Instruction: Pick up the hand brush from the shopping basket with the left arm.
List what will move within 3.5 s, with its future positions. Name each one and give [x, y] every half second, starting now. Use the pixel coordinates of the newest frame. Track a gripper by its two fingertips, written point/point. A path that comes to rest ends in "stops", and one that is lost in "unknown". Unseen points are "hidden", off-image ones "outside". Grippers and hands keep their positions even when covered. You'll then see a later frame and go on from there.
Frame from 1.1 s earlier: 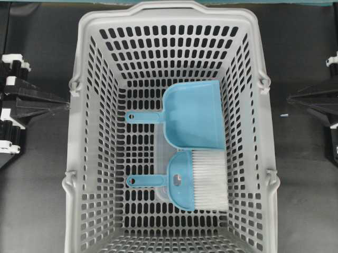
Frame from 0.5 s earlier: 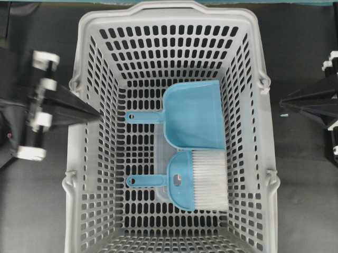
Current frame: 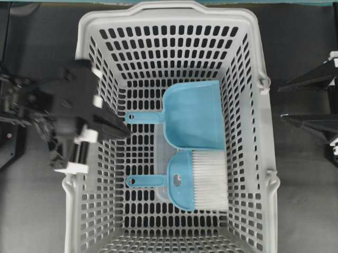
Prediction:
blue hand brush with white bristles: [189, 180] [189, 180] [189, 180] [189, 180] [189, 180] [189, 182] [192, 184] [195, 175]
robot's left gripper: [132, 133]/[132, 137] [152, 134]/[147, 173] [153, 156]/[151, 197] [149, 163]/[149, 200] [150, 165]/[151, 200] [151, 173]/[151, 193] [151, 183]/[151, 195] [154, 177]/[153, 192]
robot's right gripper: [291, 127]/[287, 89] [293, 129]/[288, 89] [293, 133]/[288, 93] [293, 135]/[288, 95] [292, 136]/[287, 97] [292, 137]/[286, 98] stops

